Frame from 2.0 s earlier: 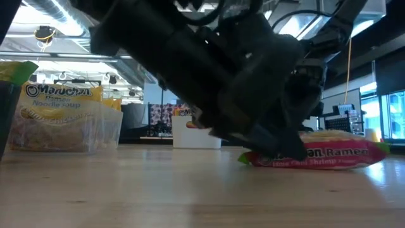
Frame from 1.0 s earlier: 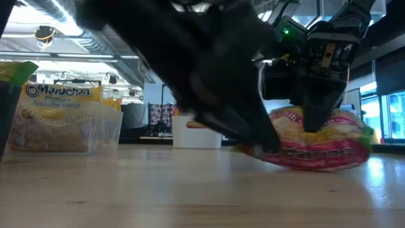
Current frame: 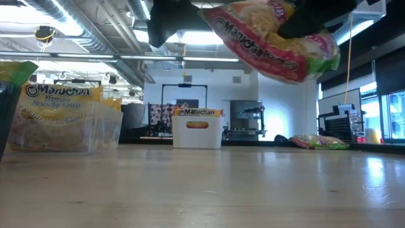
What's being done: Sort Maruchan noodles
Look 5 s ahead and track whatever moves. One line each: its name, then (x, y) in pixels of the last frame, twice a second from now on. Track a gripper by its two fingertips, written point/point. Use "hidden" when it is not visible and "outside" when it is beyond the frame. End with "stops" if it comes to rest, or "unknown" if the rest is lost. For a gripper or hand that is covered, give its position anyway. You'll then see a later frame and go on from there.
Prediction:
lime chili shrimp ramen packet: (271, 38) (265, 30) (259, 26) (253, 25) (248, 6) hidden hidden hidden (239, 37) stops
robot's left gripper: (224, 24)/outside (231, 46)/outside (242, 48)/(255, 17) (234, 37)/(242, 17) outside outside outside outside outside (242, 22)/outside (241, 44)/(255, 14)
robot's right gripper: (278, 39)/(271, 48) (276, 35)/(268, 45) (267, 28)/(260, 38) (300, 20)/(284, 39) (311, 23)/(286, 51) outside outside outside (254, 45)/(251, 48) (254, 49)/(252, 52) (254, 49)/(252, 52)

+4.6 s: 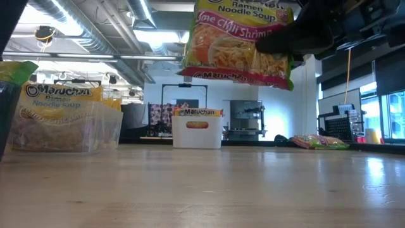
lime chili shrimp ramen packet: (239, 38) (239, 39) (240, 37) (160, 17) hidden hidden (3, 60) (7, 81) (30, 96) (50, 108) (52, 109)
dark translucent plastic bin: (2, 122) (2, 122) (2, 122) (2, 122) (2, 122) (3, 122) (9, 122) (22, 121) (36, 120) (43, 119) (44, 118)
robot's left gripper: (242, 27)/outside (237, 47)/(249, 21) (240, 42)/(245, 31) (188, 13)/(189, 4) outside outside outside outside (17, 87)/outside (53, 99)/(38, 96) (110, 27)/(108, 13)
robot's right gripper: (254, 49)/(252, 52) (254, 49)/(252, 53) (254, 48)/(251, 52) (309, 4)/(287, 27) (300, 17)/(283, 36) (292, 10)/(278, 30) (292, 9)/(278, 30) (292, 8)/(278, 30) (293, 9)/(279, 30) (293, 15)/(278, 35) (285, 29)/(275, 46)

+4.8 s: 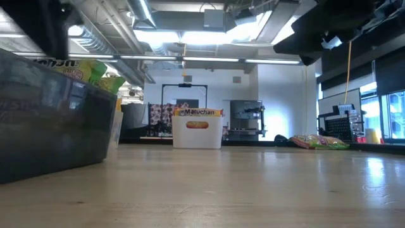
lime chili shrimp ramen packet: (319, 142) (319, 142) (319, 142) (319, 142) (320, 142) (316, 144) (301, 146) (286, 148) (279, 149) (283, 149) (295, 149)
robot's left gripper: (63, 68)/(49, 61) outside (234, 24)/(246, 8) (233, 24)/(246, 8) (233, 22)/(245, 6) (233, 22)/(245, 5) (235, 20)/(247, 2) (237, 11)/outside (258, 76)/(277, 63) (250, 151)/(265, 149) (237, 152)/(251, 152)
robot's right gripper: (291, 30)/(277, 48) (281, 68)/(284, 73) (298, 113)/(305, 113) (305, 127)/(306, 126) (310, 138)/(310, 138) (304, 140)/(304, 140) (298, 142)/(298, 142) (275, 137)/(275, 137) (302, 100)/(302, 100) (307, 133)/(307, 133) (323, 152)/(323, 152)

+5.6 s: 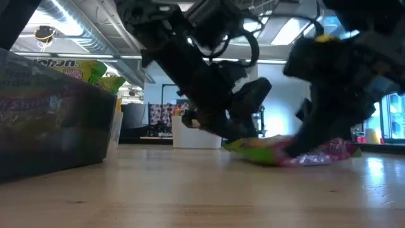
lime chili shrimp ramen packet: (292, 151) (292, 151) (292, 151) (292, 151) (294, 150) (297, 138) (298, 119) (301, 108) (309, 99) (308, 94) (305, 70)
robot's left gripper: (243, 142)/(257, 142) (245, 90)/(259, 84) (247, 117)/(262, 115) (233, 149)/(247, 151) (235, 162)/(249, 166) (246, 158)/(260, 161) (253, 148)/(268, 150) (249, 86)/(263, 78) (255, 42)/(270, 14) (258, 53)/(284, 16) (274, 66)/(298, 24)
robot's right gripper: (292, 156)/(292, 157) (310, 89)/(310, 89) (316, 121)/(318, 140) (315, 133)/(324, 159) (298, 135)/(307, 166) (277, 112)/(283, 147) (271, 105)/(271, 131) (280, 102)/(276, 113) (299, 91)/(292, 103) (301, 88)/(293, 99) (301, 60)/(290, 75)

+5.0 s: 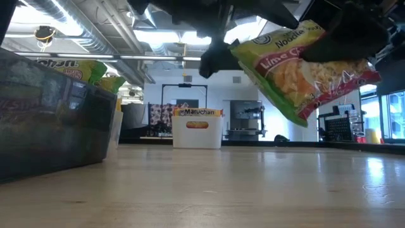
lime chili shrimp ramen packet: (52, 109) (52, 109) (52, 109) (52, 109) (52, 109) (52, 109) (52, 109) (56, 110) (62, 111) stops
lime chili shrimp ramen packet: (305, 70) (296, 51) (295, 44) (294, 38) (215, 31) (117, 23) (19, 16) (25, 48) (32, 98) (33, 106) (33, 106)
robot's left gripper: (274, 66)/(298, 24) (271, 62)/(294, 22) (276, 51)/(290, 20) (275, 48)/(285, 26) (253, 8)/outside outside outside (1, 42)/outside (3, 81)/outside (4, 96)/outside (73, 26)/(56, 1)
robot's right gripper: (301, 60)/(290, 75) (290, 39)/(279, 56) (282, 38)/(272, 54) (313, 22)/(286, 55) (367, 40)/(336, 67) (345, 63)/(325, 82) (334, 59)/(318, 78) (334, 59)/(319, 79) (334, 59)/(319, 79) (334, 59)/(319, 79) (325, 61)/(312, 77)

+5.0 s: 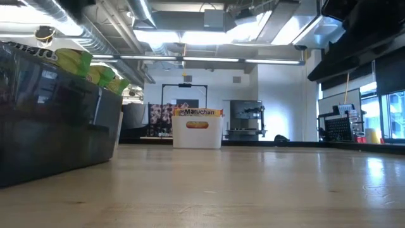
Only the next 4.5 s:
lime chili shrimp ramen packet: hidden hidden hidden hidden hidden (122, 139) (137, 140) (139, 140) (144, 141) (149, 141)
robot's left gripper: (73, 26)/(56, 1) (148, 20)/(154, 14) (111, 87)/(117, 89) (99, 122)/(99, 122) (92, 135)/(92, 135) (124, 135)/(124, 135) (144, 135)/(144, 135) (138, 124)/(138, 124) (139, 139)/(139, 139) (142, 141)/(142, 141)
robot's right gripper: (325, 61)/(312, 77) (279, 90)/(279, 91) (285, 116)/(285, 114) (285, 121)/(286, 119) (285, 120)/(286, 120) (282, 116)/(282, 117) stops

